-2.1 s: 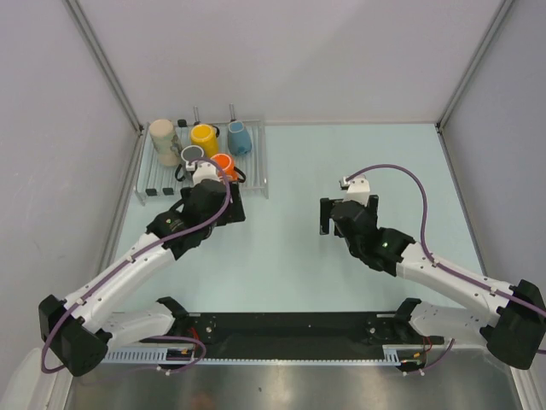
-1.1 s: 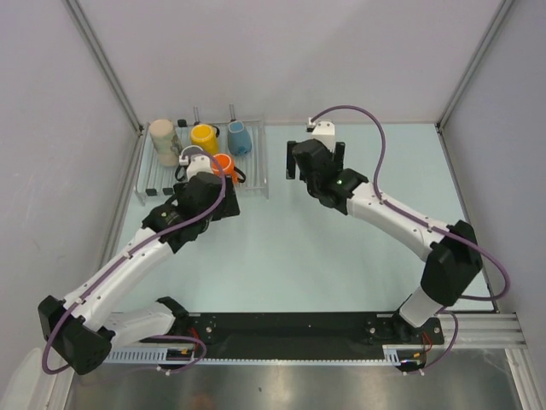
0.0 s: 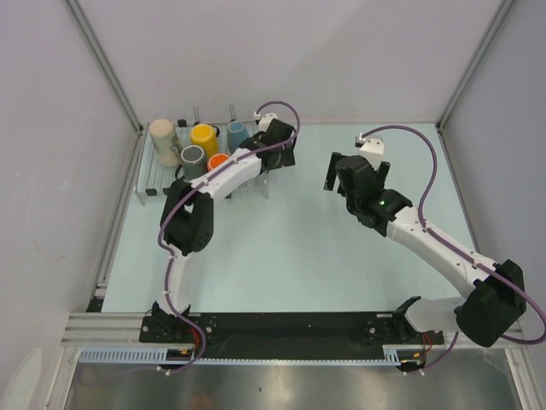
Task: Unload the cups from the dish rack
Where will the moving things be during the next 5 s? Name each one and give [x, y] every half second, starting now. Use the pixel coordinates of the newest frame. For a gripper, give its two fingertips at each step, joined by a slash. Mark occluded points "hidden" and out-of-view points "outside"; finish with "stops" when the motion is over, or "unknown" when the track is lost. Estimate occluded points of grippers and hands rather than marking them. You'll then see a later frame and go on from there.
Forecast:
wire dish rack: [202, 159] [205, 159] [212, 163] [241, 181] [264, 196] [274, 204] [283, 212] [287, 215] stops
tall cream mug: [165, 142] [168, 142] [174, 147] [203, 163] [226, 178] [236, 185] [247, 192] [251, 194] stops
yellow mug: [205, 139] [206, 139] [214, 145] [242, 162] [265, 176] [276, 184] [287, 192] [292, 195] stops
blue mug: [239, 138] [241, 138] [248, 142] [279, 161] [303, 177] [315, 186] [326, 196] [331, 199] stops
dark grey mug: [193, 163] [195, 163] [203, 168] [232, 186] [255, 202] [265, 211] [274, 219] stops
orange mug: [221, 169] [223, 169] [232, 174] [262, 194] [287, 213] [297, 223] [306, 233] stops
robot's left gripper: [261, 165]/[285, 160] [268, 169]/[268, 169] [277, 174]/[277, 174] [312, 198]/[312, 198] [335, 215]/[335, 215] [346, 226]/[346, 226] [356, 239]/[356, 239] [359, 242]/[361, 243] [333, 237]/[365, 242] [305, 212]/[339, 215] [189, 190]/[221, 179]
robot's right gripper: [335, 174]/[367, 180] [335, 179]/[365, 186] [344, 178]/[374, 187] [357, 181]/[389, 191] [379, 186]/[411, 199] [401, 173]/[434, 191] [401, 171]/[434, 188] [400, 171]/[432, 188] [399, 171]/[431, 188] [403, 173]/[437, 190] [386, 191]/[419, 205]

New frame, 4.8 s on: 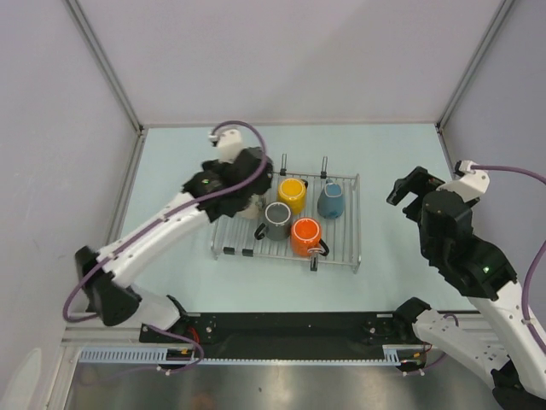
wire dish rack: [288, 215] [288, 215] [288, 215] [288, 216] [288, 217] [288, 217] [288, 217] [290, 207] [291, 188] [290, 173] [290, 166]
tall cream mug: [251, 194] [251, 194] [251, 194] [251, 195] [250, 197] [249, 198] [249, 198] [252, 188] [253, 170] [253, 155] [253, 148]
yellow mug: [292, 195] [292, 195] [292, 195] [292, 195] [290, 195] [290, 196] [290, 196] [291, 186] [292, 169] [291, 154] [290, 147]
blue mug: [331, 200] [331, 200] [331, 200] [330, 199] [330, 198] [329, 198] [329, 198] [330, 187] [329, 169] [327, 154] [325, 147]
dark grey mug: [276, 221] [276, 221] [276, 221] [276, 221] [276, 223] [277, 224] [277, 224] [279, 213] [281, 194] [280, 178] [280, 170]
orange mug: [307, 237] [307, 237] [307, 237] [308, 237] [309, 237] [309, 237] [310, 237] [311, 226] [311, 205] [309, 188] [308, 180]
robot's left gripper: [227, 184]/[259, 176] [185, 207]/[215, 198] [196, 212]/[224, 205] [218, 214]/[220, 214] [219, 219]/[219, 219] [219, 219]/[219, 219] [221, 220]/[221, 220] [224, 214]/[224, 214] [226, 195]/[226, 195] [227, 177]/[227, 177] [228, 170]/[228, 170]
robot's right gripper: [397, 180]/[431, 196] [381, 195]/[413, 208] [373, 201]/[405, 212] [368, 205]/[399, 216] [360, 220]/[390, 229] [358, 226]/[371, 230] [360, 227]/[362, 227] [361, 216]/[363, 217] [358, 195]/[361, 196] [356, 179]/[358, 180] [354, 171]/[357, 172]

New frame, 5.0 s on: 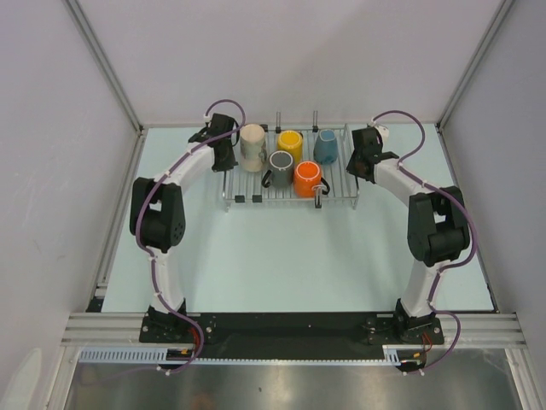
robot's left gripper: [228, 170]/[228, 170] [224, 172]/[231, 170] [213, 179]/[235, 172] [200, 170]/[227, 161] [207, 204]/[238, 198] [218, 217]/[248, 213] [248, 180]/[278, 177] [220, 204]/[250, 198] [215, 211]/[246, 205] [215, 214]/[245, 208] [216, 217]/[246, 211]
robot's right gripper: [354, 171]/[357, 172] [353, 170]/[356, 171] [340, 183]/[363, 191] [341, 159]/[370, 169] [315, 188]/[346, 187] [324, 199]/[356, 198] [329, 194]/[360, 194] [302, 170]/[330, 169] [294, 170]/[322, 168] [293, 175]/[321, 172] [295, 175]/[320, 174]

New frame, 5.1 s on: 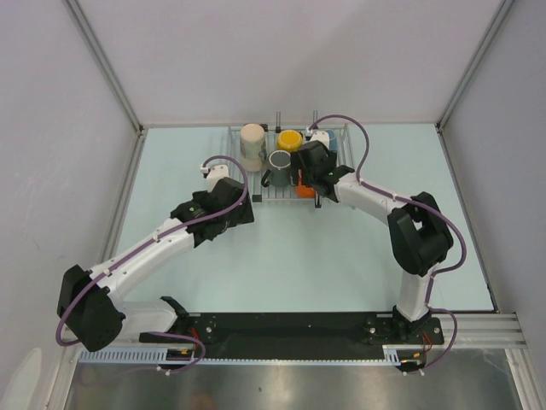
orange mug: [310, 179] [319, 179] [314, 169] [313, 191] [307, 206] [295, 216] [289, 219] [287, 220] [280, 227] [269, 213] [256, 235]
robot's left gripper: [216, 217]/[246, 211] [217, 218]/[247, 212] [226, 205]/[256, 198] [254, 208]/[274, 208] [270, 215]/[280, 221] [288, 225]/[297, 233] [296, 230]/[299, 232] [298, 229]/[298, 231] [288, 236]/[290, 237] [278, 218]/[281, 219] [271, 238]/[275, 239]
robot's right gripper: [297, 177]/[322, 175] [307, 173]/[333, 173] [306, 157]/[332, 158] [314, 183]/[328, 187] [311, 201]/[318, 205] [298, 209]/[304, 211] [290, 217]/[296, 218] [292, 214]/[295, 216] [316, 193]/[327, 197] [333, 188]/[353, 196] [334, 201]/[359, 210]

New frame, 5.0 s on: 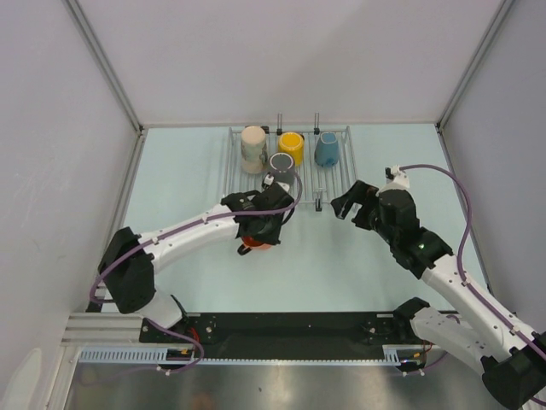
robot's left gripper: [270, 239]/[273, 240] [268, 247]/[271, 248] [268, 251]/[271, 252] [265, 246]/[272, 248] [260, 211]/[279, 215] [235, 200]/[260, 200] [270, 169]/[297, 168] [264, 159]/[290, 157] [269, 161]/[295, 160] stops
robot's right gripper: [334, 201]/[359, 209] [336, 206]/[362, 214] [335, 210]/[360, 218] [332, 211]/[358, 218] [331, 208]/[357, 214] [314, 170]/[343, 173] [325, 168]/[355, 173] [334, 178]/[364, 183] [333, 183]/[363, 188] [331, 186]/[361, 191] [330, 188]/[360, 193]

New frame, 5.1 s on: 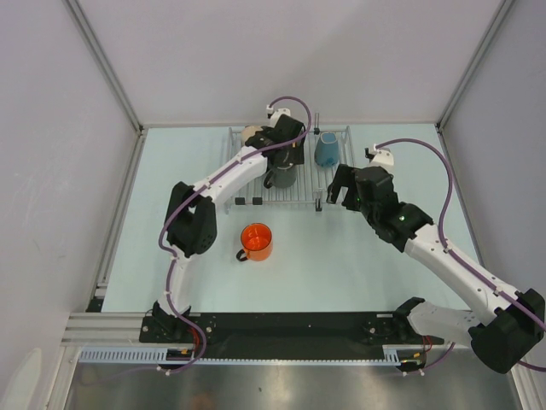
dark grey mug: [282, 171] [280, 171] [279, 171] [279, 171] [278, 172] [282, 156] [284, 184] [285, 206] [290, 220] [296, 224] [300, 224]
robot's left gripper: [268, 159]/[294, 158] [267, 163]/[294, 162] [267, 167]/[294, 168] [268, 170]/[294, 172] [267, 171]/[293, 173] [269, 151]/[297, 154] [267, 182]/[288, 185] [275, 211]/[285, 216] [281, 215]/[288, 221] [289, 226]/[294, 234] [288, 226]/[297, 234]
robot's right gripper: [330, 188]/[360, 193] [330, 190]/[359, 195] [330, 191]/[359, 196] [330, 191]/[359, 196] [330, 191]/[359, 197] [340, 186]/[370, 192] [339, 192]/[366, 198] [323, 207]/[333, 209] [303, 216]/[306, 215] [289, 218]/[289, 218] [297, 219]/[297, 219]

